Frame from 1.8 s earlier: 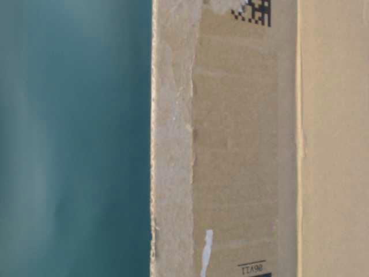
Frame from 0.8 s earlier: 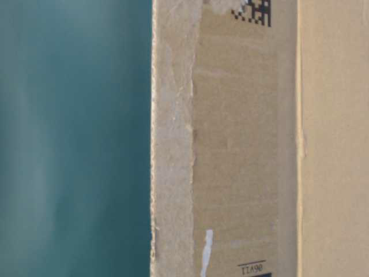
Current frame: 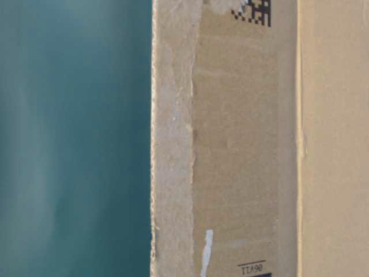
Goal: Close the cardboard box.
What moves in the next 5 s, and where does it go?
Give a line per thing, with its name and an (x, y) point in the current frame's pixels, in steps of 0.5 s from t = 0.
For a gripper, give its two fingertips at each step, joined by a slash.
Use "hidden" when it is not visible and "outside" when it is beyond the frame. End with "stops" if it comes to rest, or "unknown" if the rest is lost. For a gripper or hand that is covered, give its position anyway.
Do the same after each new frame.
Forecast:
left gripper: outside outside outside outside outside (205, 146)/(205, 146) (219, 123)/(219, 122) (230, 118)/(227, 117) stops
right gripper: outside outside (199, 61)/(199, 61) (210, 71)/(210, 71) (221, 81)/(221, 81) (228, 87)/(228, 87) (228, 87)/(228, 87) (213, 82)/(212, 82) (133, 54)/(126, 54) outside outside

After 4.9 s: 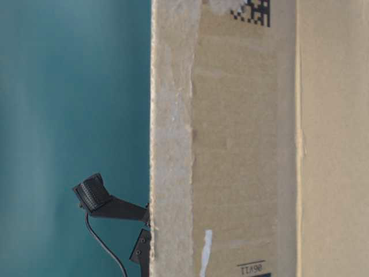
cardboard box: (277, 141) (279, 141) (284, 141) (287, 141) (283, 141) (279, 141) (279, 141) (278, 141) (271, 141) (275, 141) (284, 141)
left gripper: (230, 118)/(227, 117) (230, 118)/(227, 117) (230, 119)/(227, 117) (215, 122)/(211, 119) (176, 129)/(173, 126) (140, 137)/(137, 133) (179, 152)/(177, 150) (183, 162)/(181, 160) (163, 164)/(161, 161) (181, 189)/(179, 186) (208, 206)/(205, 204)
right gripper: outside (190, 20)/(183, 21) (226, 31)/(220, 34) (261, 43)/(255, 46) (261, 44)/(255, 47) (261, 46)/(254, 48) (261, 46)/(254, 49) (260, 46)/(254, 49) (257, 48)/(251, 51) (255, 50)/(249, 53) (248, 54)/(242, 57)

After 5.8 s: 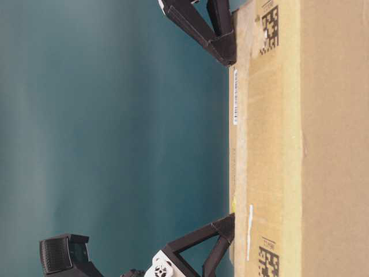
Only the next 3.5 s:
left gripper: (241, 216)/(238, 214) (232, 221)/(227, 217) (227, 232)/(220, 228) (231, 250)/(222, 246) (248, 254)/(241, 250) (252, 250)/(244, 246) stops
right gripper: (233, 63)/(227, 65) (243, 65)/(237, 68) (248, 66)/(243, 69) stops

